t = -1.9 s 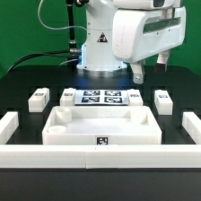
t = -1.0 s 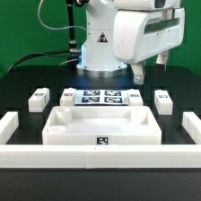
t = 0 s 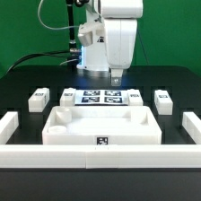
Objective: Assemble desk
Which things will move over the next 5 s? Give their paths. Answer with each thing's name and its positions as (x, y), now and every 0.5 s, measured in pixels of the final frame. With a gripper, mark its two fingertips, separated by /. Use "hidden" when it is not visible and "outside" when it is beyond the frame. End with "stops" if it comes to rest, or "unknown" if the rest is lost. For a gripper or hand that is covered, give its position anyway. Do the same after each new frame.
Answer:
white square tabletop: (102, 127) (102, 127) (102, 128) (101, 128) (105, 130) (123, 132) (140, 133) stops
gripper: (115, 83)/(112, 73) (102, 115)/(101, 102) (100, 118)/(101, 111) (100, 115)/(100, 114) (100, 115)/(100, 114) (121, 120)/(121, 119) (134, 120)/(133, 119) (134, 125)/(132, 115) (135, 127)/(131, 113) (135, 123)/(134, 109) (145, 97)/(158, 87)

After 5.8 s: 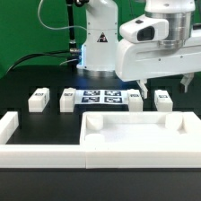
white table leg with tags: (163, 102) (163, 102) (163, 102) (163, 102) (163, 102) (165, 102) (166, 102) (166, 95) (167, 68) (170, 66) (174, 67)
gripper: (151, 97)/(180, 93) (153, 96)/(183, 94) (156, 96)/(186, 94) (154, 96)/(183, 95) (156, 100)/(184, 99) (155, 106)/(180, 105) (162, 106)/(174, 105) (162, 103)/(174, 102) (159, 64)/(174, 63) (165, 64)/(180, 62) (171, 36)/(190, 32)

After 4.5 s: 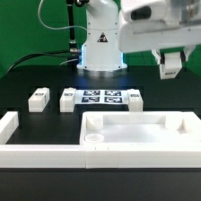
white table leg with tags: (170, 66) (174, 67) (178, 67) (181, 71) (188, 82) (192, 94) (193, 101) (193, 108) (193, 110) stops
gripper: (165, 64)/(180, 62) (171, 36)/(190, 32) (167, 45)/(186, 42) (170, 43)/(189, 41) (184, 55)/outside (185, 66)/outside (186, 73)/outside (187, 83)/outside (188, 84)/outside (178, 85)/outside (177, 85)/outside

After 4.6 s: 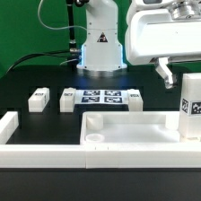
gripper: (177, 85)/outside (177, 85)/outside (181, 86)/outside (176, 92)/outside (181, 91)/outside (184, 90)/outside (188, 89)/outside (191, 90)/outside (179, 89)/outside (175, 93)/outside (180, 95)/outside

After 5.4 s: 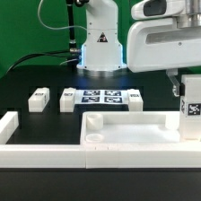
gripper: (185, 94)/outside (183, 93)/(199, 94) (186, 92)/(196, 96) (174, 92)/outside (173, 96)/outside (183, 95)/outside (186, 95)/outside (191, 93)/outside (184, 92)/outside (176, 95)/outside (175, 97)/outside

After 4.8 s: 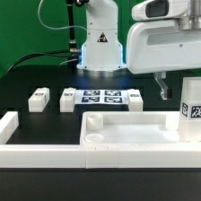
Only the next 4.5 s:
white square tabletop: (140, 133) (140, 133) (140, 133) (140, 133) (140, 133) (140, 133) (140, 133) (139, 133) (135, 131) (131, 130)
white table leg with tags: (193, 112) (191, 112) (191, 112) (192, 112) (192, 112) (193, 112) (193, 112) (192, 112) (185, 112) (178, 112)
gripper: (173, 97)/outside (184, 96)/outside (184, 94)/outside (189, 93)/(197, 97) (183, 92)/outside (173, 95)/outside (179, 97)/outside (186, 96)/outside (171, 95)/(190, 97) (166, 93)/(192, 95)

